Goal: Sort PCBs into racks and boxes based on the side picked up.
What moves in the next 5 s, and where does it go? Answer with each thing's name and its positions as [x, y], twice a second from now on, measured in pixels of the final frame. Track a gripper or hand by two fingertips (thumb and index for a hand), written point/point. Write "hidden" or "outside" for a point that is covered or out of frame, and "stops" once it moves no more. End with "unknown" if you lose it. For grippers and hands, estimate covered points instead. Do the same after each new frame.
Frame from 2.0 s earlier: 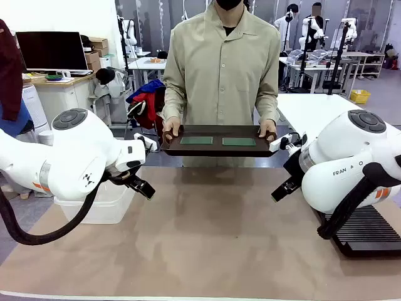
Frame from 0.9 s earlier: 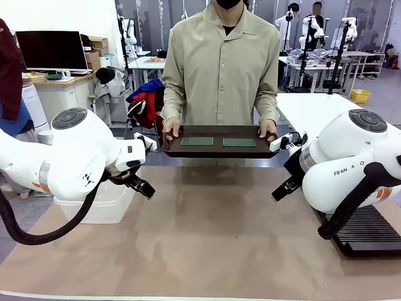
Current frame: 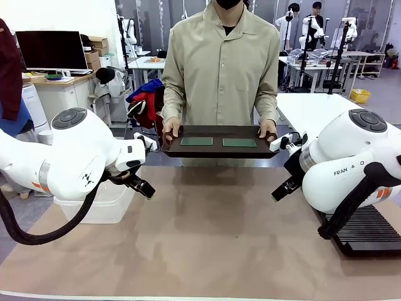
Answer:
hand on the right: [261, 137]/[269, 140] [261, 137]/[269, 140] [261, 137]/[268, 141] [261, 138]/[269, 141] [261, 138]/[269, 141] [261, 138]/[268, 140] [261, 137]/[268, 140] [260, 137]/[268, 140] [260, 137]/[268, 140] [258, 135]/[265, 139] [242, 124]/[251, 131]
robot's left gripper: [151, 199]/[131, 186] [157, 205]/[140, 191] [145, 189]/[136, 173] [125, 160]/[116, 142] [126, 160]/[117, 142] [119, 140]/[109, 125] [117, 127]/[106, 112] [118, 122]/[106, 107] stops
robot's right gripper: [295, 186]/[275, 199] [288, 191]/[270, 204] [287, 168]/[273, 178] [307, 128]/[292, 136] [307, 128]/[292, 137] [316, 106]/[301, 115] [319, 92]/[303, 101] stops

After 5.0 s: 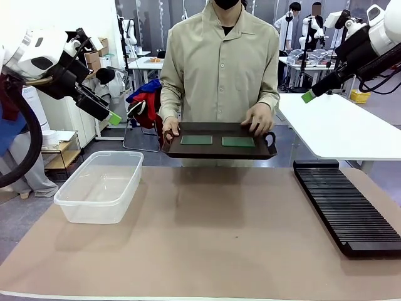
dark brown tray: [219, 141] [216, 139] [204, 136] [192, 136] [188, 139] [195, 140] [204, 138] stops
green circuit board: [238, 142] [235, 139] [268, 75] [272, 100] [276, 112] [279, 114] [282, 114] [282, 114] [284, 112] stops
green circuit board: [197, 140] [194, 137] [184, 135] [172, 136] [169, 138] [175, 139] [183, 138] stops
hand on the left: [177, 135]/[171, 139] [176, 132]/[169, 136] [167, 132]/[160, 135] [154, 132]/[147, 135] [150, 134]/[143, 137] [156, 134]/[149, 137] [164, 133]/[157, 136] [167, 131]/[160, 135] stops
hand on the right: [242, 124]/[251, 131] [238, 134]/[234, 140] [263, 82]/[266, 80] [271, 99]/[277, 99] [276, 108]/[283, 108] [278, 109]/[287, 109] [282, 109]/[291, 110] [282, 108]/[292, 108] [283, 107]/[293, 107] stops
robot's right gripper: [321, 90]/[305, 99] [321, 90]/[305, 99] [321, 90]/[305, 99] [321, 90]/[305, 99] [321, 90]/[305, 99] [321, 90]/[305, 99] [322, 93]/[304, 99] [327, 106]/[308, 97] [326, 112]/[312, 93] [325, 110]/[310, 91] [313, 119]/[303, 95]

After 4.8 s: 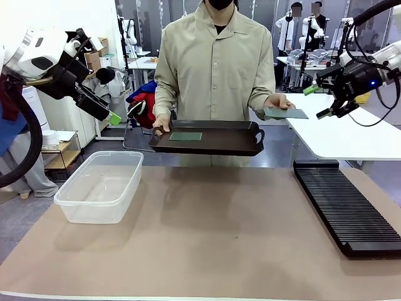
dark brown tray: [207, 138] [206, 139] [206, 140] [205, 140] [205, 141] [204, 142] [204, 142] [204, 142] [201, 141] [198, 140] [199, 139]
green circuit board: [186, 136] [186, 137] [185, 138] [184, 139] [185, 139] [184, 139] [184, 140] [184, 140] [181, 139] [176, 138] [177, 137]
hand on the left: [168, 132]/[160, 135] [168, 132]/[160, 136] [167, 133]/[160, 136] [167, 133]/[159, 136] [166, 133]/[159, 136] [166, 134]/[159, 136] [166, 134]/[159, 137] [166, 134]/[159, 137] [163, 134]/[155, 137] [157, 133]/[150, 136] [157, 133]/[150, 136]
hand on the right: [285, 108]/[294, 108] [286, 109]/[295, 109] [286, 110]/[296, 110] [286, 111]/[295, 110] [286, 109]/[295, 109] [287, 107]/[295, 106] [288, 105]/[296, 105] [288, 105]/[296, 105] [276, 113]/[282, 114] [255, 125]/[260, 129] [245, 133]/[249, 139]
robot's right gripper: [317, 116]/[305, 94] [312, 121]/[304, 96] [303, 127]/[298, 101] [290, 122]/[289, 111] [290, 114]/[290, 110] stops

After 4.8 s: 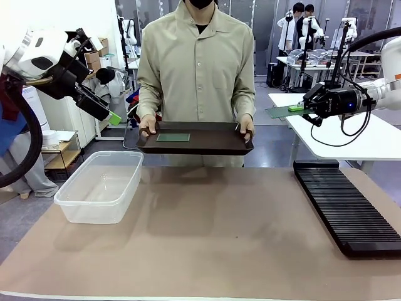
dark brown tray: [195, 139] [203, 139] [211, 139] [215, 140] stops
green circuit board: [289, 112] [289, 112] [289, 112] [293, 109] [308, 99] [322, 90] [325, 90] [333, 94] [345, 104] [346, 109] [346, 109]
green circuit board: [174, 137] [181, 137] [189, 137] [192, 138] stops
hand on the left: [154, 133]/[147, 136] [161, 132]/[155, 135] [169, 132]/[163, 135] [172, 133]/[166, 136] stops
hand on the right: [242, 133]/[246, 139] [249, 134]/[254, 139] [255, 135]/[261, 140] [259, 136]/[265, 141] stops
robot's right gripper: [290, 111]/[290, 110] [290, 111]/[290, 110] [290, 111]/[290, 110] [292, 108]/[292, 108] [310, 100]/[311, 99] [325, 89]/[326, 89] [325, 89]/[326, 89] [332, 98]/[333, 98] [348, 107]/[348, 107] [347, 110]/[348, 110] [347, 110]/[347, 110]

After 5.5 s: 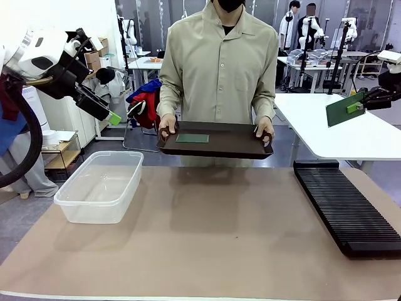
green circuit board: [345, 109] [345, 109] [349, 125] [345, 137] [340, 147] [337, 154] [335, 158] [333, 162] [331, 166] [330, 170] [329, 172]
robot's right gripper: [347, 110]/[347, 110] [347, 110]/[347, 111] [351, 126]/[351, 126] [346, 139]/[346, 139] [342, 147]/[342, 148] [337, 157]/[337, 157] [333, 163]/[333, 163] [333, 163]/[334, 164] [332, 170]/[332, 170] [331, 173]/[332, 174] [331, 173]/[331, 174]

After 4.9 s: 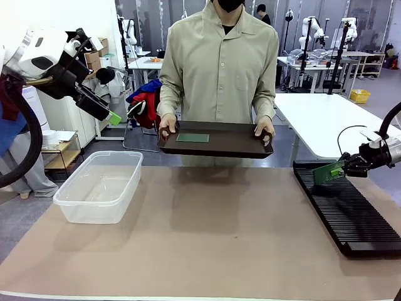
robot's right gripper: [331, 173]/[331, 174] [331, 174]/[332, 174] [328, 173]/[329, 173] [329, 173]/[329, 173] [328, 174]/[329, 174] [328, 175]/[329, 175] [328, 175]/[329, 175] [328, 180]/[334, 185] [327, 180]/[339, 189] [327, 174]/[343, 187] [332, 161]/[348, 174]

